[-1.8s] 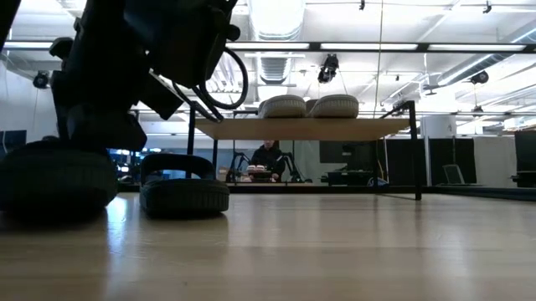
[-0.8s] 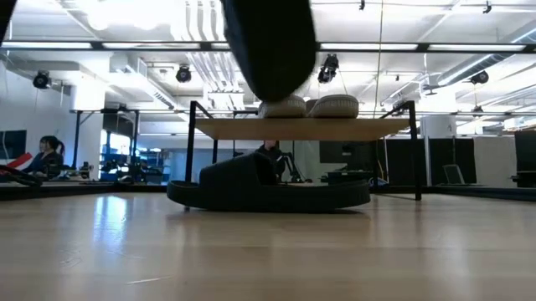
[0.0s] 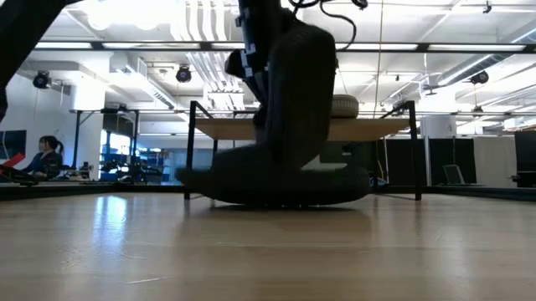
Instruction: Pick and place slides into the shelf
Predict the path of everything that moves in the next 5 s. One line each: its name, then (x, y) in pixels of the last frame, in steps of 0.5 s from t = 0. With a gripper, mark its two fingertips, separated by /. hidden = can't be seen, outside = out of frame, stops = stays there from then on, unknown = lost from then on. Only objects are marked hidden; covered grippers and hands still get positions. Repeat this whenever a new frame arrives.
black slide sandal: (299, 97) (264, 46) (285, 63) (279, 122) (276, 173) (283, 186) stops
black slide sandal: (272, 180) (105, 209) (130, 199) (130, 199) (130, 199) (130, 199) (130, 199) (130, 199) (137, 197) (198, 175) (331, 102)
robot's left gripper: (269, 123)/(269, 123) (250, 42)/(250, 42) (272, 91)/(272, 91) (251, 145)/(251, 145) (261, 145)/(267, 152) (254, 101)/(266, 98) (238, 12)/outside (107, 89)/(155, 73) (153, 151)/(192, 131) (240, 133)/(241, 132) (337, 57)/(337, 57)

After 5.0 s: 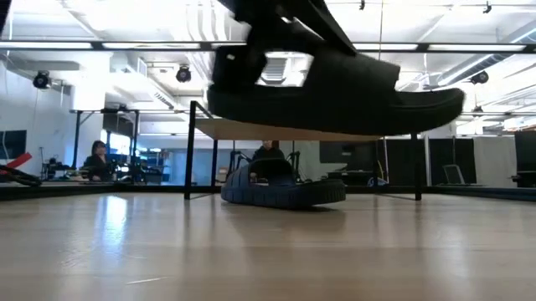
black slide sandal: (335, 100) (368, 127) (393, 156) (392, 185) (378, 188) (365, 192) (360, 193) (377, 193) (403, 193) (419, 194) (425, 194)
robot's left gripper: (340, 57)/(340, 57) (384, 48)/(384, 48) (396, 115)/(401, 105) (393, 100)/(409, 62) (332, 47)/outside (238, 106)/(259, 83) (189, 162)/(195, 159) (224, 175)/(226, 171) (270, 144)/(267, 121) (241, 185)/(234, 170) (337, 150)/(336, 126)
robot's right gripper: outside (451, 2)/(451, 2) (455, 4)/(456, 6) outside/(458, 11) (473, 11)/(475, 25) (462, 19)/(463, 37) (451, 49)/(459, 70) (416, 92)/(428, 109) (458, 102)/(472, 110) (446, 82)/(459, 92) (454, 99)/(466, 107)

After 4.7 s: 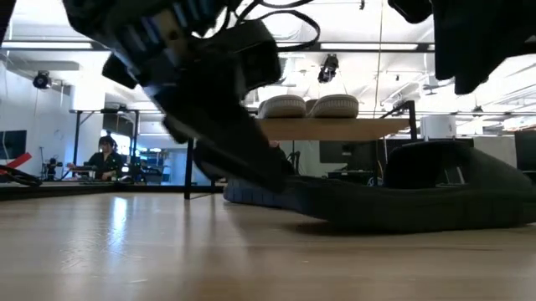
robot's left gripper: (278, 177)/(274, 161) (309, 143)/(306, 118) (134, 188)/(116, 181) (5, 163)/outside (54, 118)/(57, 98) outside outside outside outside outside outside
robot's right gripper: (446, 82)/(459, 92) (457, 106)/(466, 112) (427, 70)/(431, 80) (450, 2)/(433, 18) (368, 33)/(381, 47) (453, 80)/(458, 80) (384, 30)/(398, 37) outside outside (462, 14)/(480, 19) (343, 83)/(356, 89)

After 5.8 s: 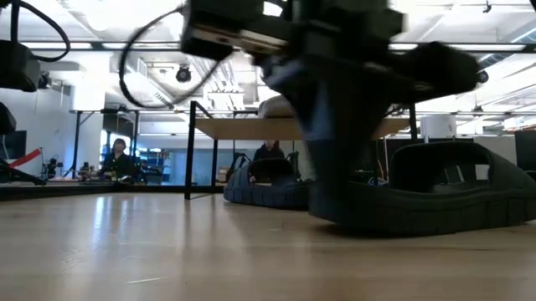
black slide sandal: (431, 194) (449, 193) (467, 191) (474, 191) (456, 191) (437, 191) (429, 191) (423, 190) stops
robot's left gripper: outside outside outside outside outside outside outside outside (94, 140)/(97, 125) (200, 155)/(202, 154) (222, 183)/(223, 182)
robot's right gripper: (333, 191)/(333, 191) (498, 128)/(498, 128) outside outside (469, 204)/(469, 204) (471, 191)/(471, 191) (505, 195)/(505, 195) (497, 194)/(497, 194) (449, 137)/(449, 137) (490, 132)/(490, 132) (486, 129)/(486, 129)

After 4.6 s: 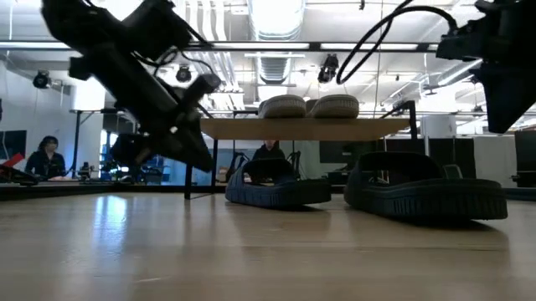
black slide sandal: (278, 186) (282, 186) (286, 186) (290, 186) (291, 186) (291, 186) (291, 186) (291, 186) (283, 186) (271, 186) (266, 186)
black slide sandal: (423, 190) (423, 190) (423, 190) (423, 190) (415, 189) (403, 189) (390, 188) (376, 187) (358, 186) (336, 186) (327, 186)
robot's left gripper: (208, 164)/(209, 162) (224, 183)/(226, 183) (250, 178)/(251, 178) (216, 131)/(217, 130) (194, 137)/(196, 136) (194, 137)/(195, 136) (194, 137)/(196, 136) (192, 155)/(193, 155) (221, 188)/(223, 187) (223, 189)/(224, 189) (229, 184)/(230, 183)
robot's right gripper: (496, 133)/(496, 133) (484, 132)/(484, 132) (480, 139)/(480, 139) (487, 157)/(487, 157) outside (452, 218)/(452, 218) (390, 182)/(390, 182) (491, 172)/(491, 172) (419, 197)/(419, 197) (365, 188)/(365, 188) (383, 152)/(383, 152)

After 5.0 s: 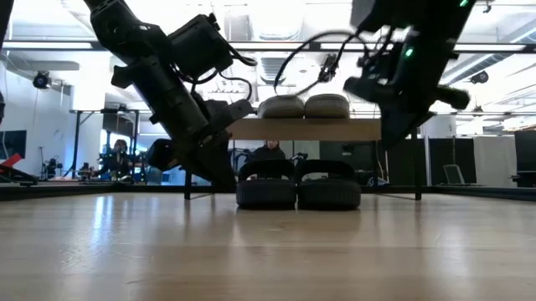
robot's left gripper: (229, 184)/(230, 183) (243, 176)/(244, 176) (228, 150)/(229, 149) (269, 143)/(270, 141) (284, 188)/(286, 187) (279, 176)/(281, 176) (270, 136)/(271, 135) (238, 121)/(239, 120) (238, 123)/(239, 122) (237, 132)/(238, 131) (260, 171)/(261, 171)
robot's right gripper: (383, 152)/(383, 152) (396, 135)/(397, 135) (397, 143)/(397, 143) (356, 175)/(356, 175) (362, 190)/(362, 190) (365, 189)/(365, 189) (369, 195)/(369, 195) (341, 197)/(341, 197) (332, 185)/(332, 185) (329, 173)/(329, 173) (359, 107)/(359, 107)

